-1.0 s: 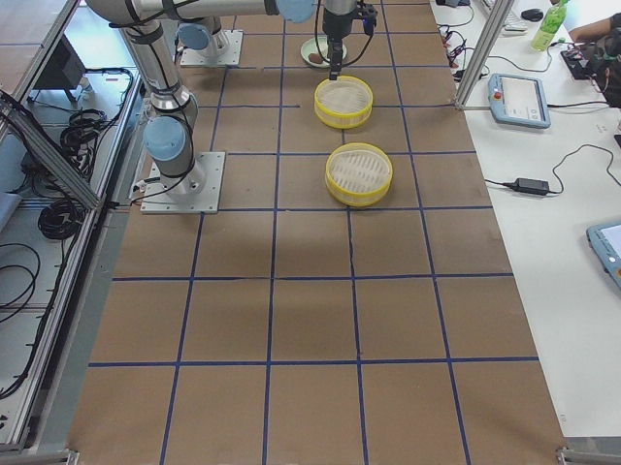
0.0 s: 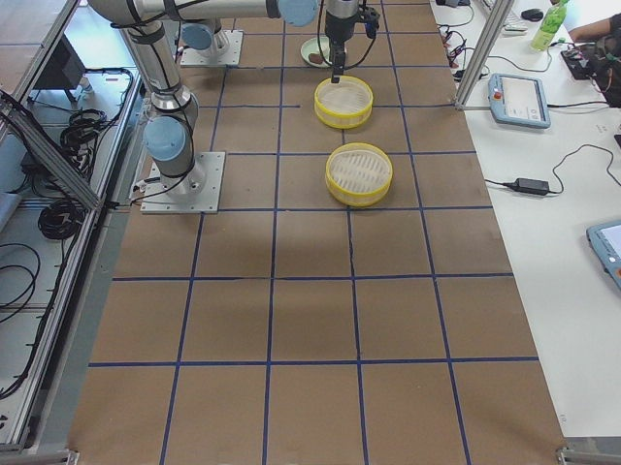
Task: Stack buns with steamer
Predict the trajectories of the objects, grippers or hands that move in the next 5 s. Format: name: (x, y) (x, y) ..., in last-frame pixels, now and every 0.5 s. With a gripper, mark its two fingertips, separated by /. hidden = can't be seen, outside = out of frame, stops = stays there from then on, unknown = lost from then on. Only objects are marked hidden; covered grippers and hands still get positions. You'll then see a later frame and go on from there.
yellow steamer basket: (359, 173) (359, 173) (359, 173) (359, 173) (359, 173) (359, 173) (360, 171) (366, 158) (368, 142) (360, 117) (351, 91)
white bun: (322, 48) (322, 48) (322, 48) (322, 48) (336, 45) (341, 63) (343, 77) hidden hidden hidden hidden
left gripper: outside outside outside (323, 53)/(324, 47) (335, 45)/(337, 41) (338, 62)/(345, 62) (338, 72)/(349, 73) (335, 59)/(346, 63) (333, 50)/(343, 56) outside outside
right gripper: (335, 82)/(336, 78) (346, 111)/(347, 105) (358, 143)/(359, 137) (369, 176)/(370, 169) (369, 194)/(370, 187) (363, 202)/(364, 196) (360, 202)/(361, 197) (368, 185)/(368, 181) (369, 166)/(369, 162) (358, 137)/(358, 133) (346, 109)/(347, 105)

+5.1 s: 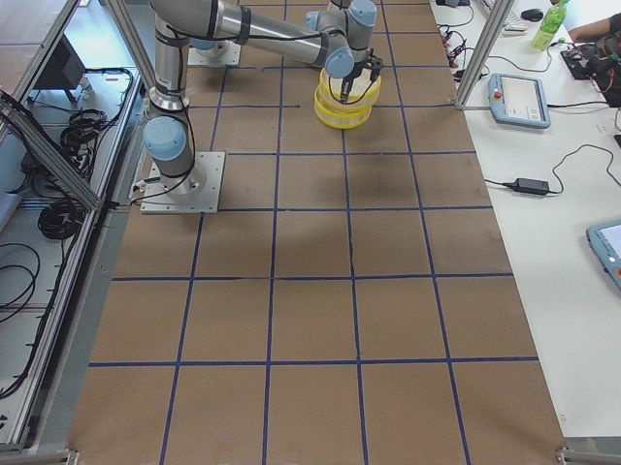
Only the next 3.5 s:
right gripper: (343, 103)/(344, 99) (341, 104)/(342, 101) (340, 106)/(341, 102) (345, 106)/(346, 101) (348, 105)/(349, 100) (344, 96)/(345, 91) (341, 87)/(342, 82) (338, 79)/(339, 75)

